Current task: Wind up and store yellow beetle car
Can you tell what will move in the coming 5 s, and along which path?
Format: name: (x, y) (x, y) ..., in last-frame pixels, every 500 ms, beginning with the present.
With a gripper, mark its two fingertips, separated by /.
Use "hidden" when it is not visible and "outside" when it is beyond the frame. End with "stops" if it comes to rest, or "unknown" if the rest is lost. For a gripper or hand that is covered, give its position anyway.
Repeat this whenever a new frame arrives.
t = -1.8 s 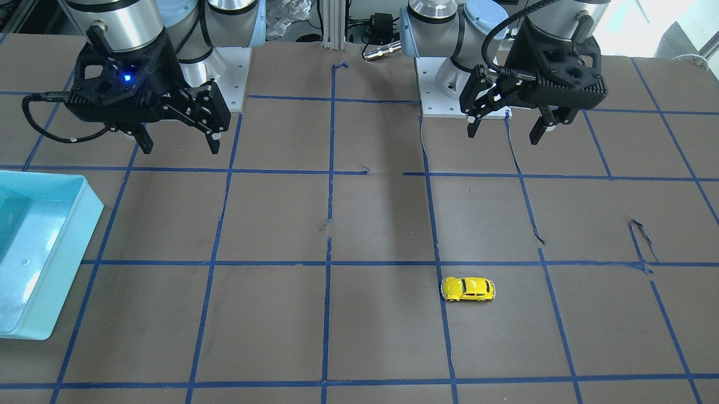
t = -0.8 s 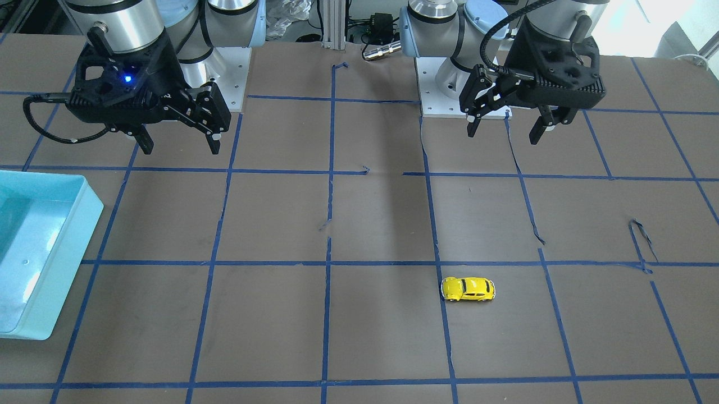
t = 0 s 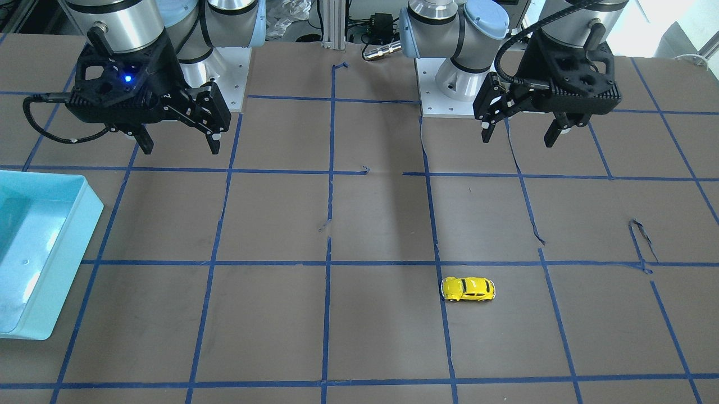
robot's left gripper: (543, 143)/(486, 139) (544, 144)/(487, 140) (543, 144)/(486, 140) (535, 162)/(479, 152) (513, 226)/(468, 199) (491, 270)/(465, 232) (479, 296)/(469, 255) (473, 308)/(467, 270) (471, 306)/(465, 269) (468, 301)/(464, 278) (475, 298)/(472, 279)

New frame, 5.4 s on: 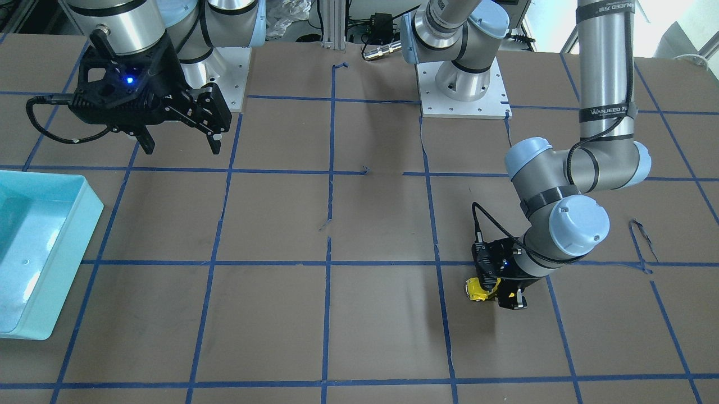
yellow beetle toy car: (492, 290) (507, 288) (522, 286) (512, 282) (412, 275) (313, 267) (236, 261) (191, 259) (145, 256) (116, 255) (116, 255)
robot's left gripper: (490, 297)/(486, 278) (511, 293)/(506, 275) (528, 292)/(524, 274) (534, 293)/(530, 272) (539, 301)/(531, 262) (525, 287)/(510, 247) (514, 244)/(485, 206) (511, 203)/(469, 174) (519, 168)/(468, 154) (536, 142)/(481, 142) (534, 141)/(479, 143)
robot's right gripper: (214, 150)/(154, 149) (215, 150)/(154, 150) (215, 150)/(154, 150) (215, 150)/(154, 150) (215, 150)/(154, 149) (215, 150)/(154, 150) (215, 149)/(154, 149) (215, 149)/(154, 150) (215, 153)/(155, 165) (196, 170)/(148, 196) (149, 194)/(116, 229)

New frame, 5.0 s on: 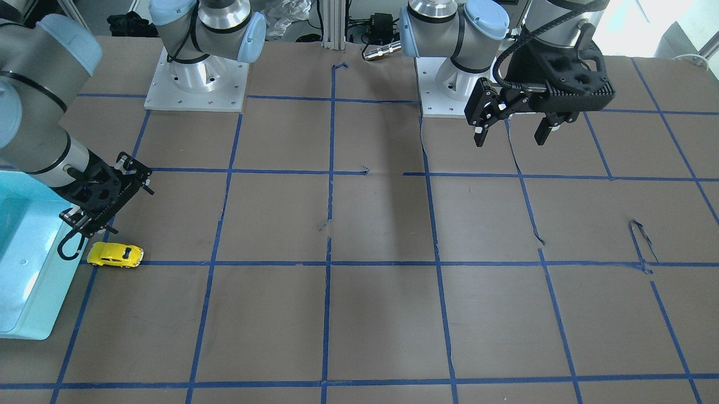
yellow beetle toy car: (116, 255) (116, 255) (116, 255) (116, 255) (116, 256) (112, 257) (94, 259) (54, 251) (20, 243) (22, 240) (24, 237)
robot's right gripper: (148, 195)/(116, 230) (121, 224)/(99, 263) (116, 232)/(96, 270) (120, 232)/(102, 268) (118, 244)/(109, 261) (114, 247)/(104, 265) (96, 248)/(85, 267) (61, 245)/(48, 265) (14, 230)/outside (3, 219)/outside (20, 224)/(7, 240)

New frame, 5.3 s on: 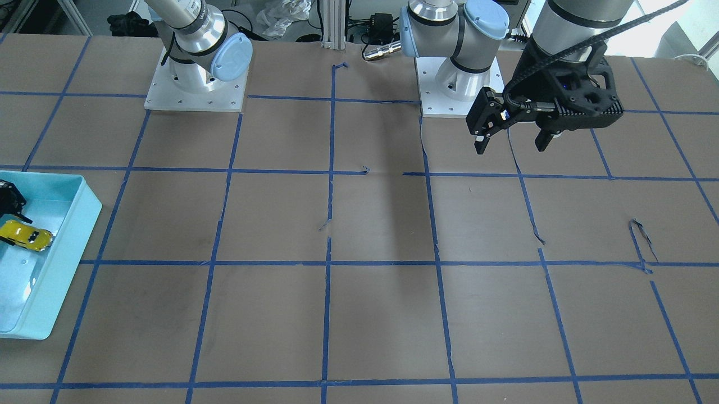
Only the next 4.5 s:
robot's right gripper: (26, 223)/(11, 241) (29, 211)/outside (16, 204)/outside outside outside outside (25, 101)/outside (112, 104)/(56, 139) (171, 105)/(113, 132) (201, 122)/(139, 130)

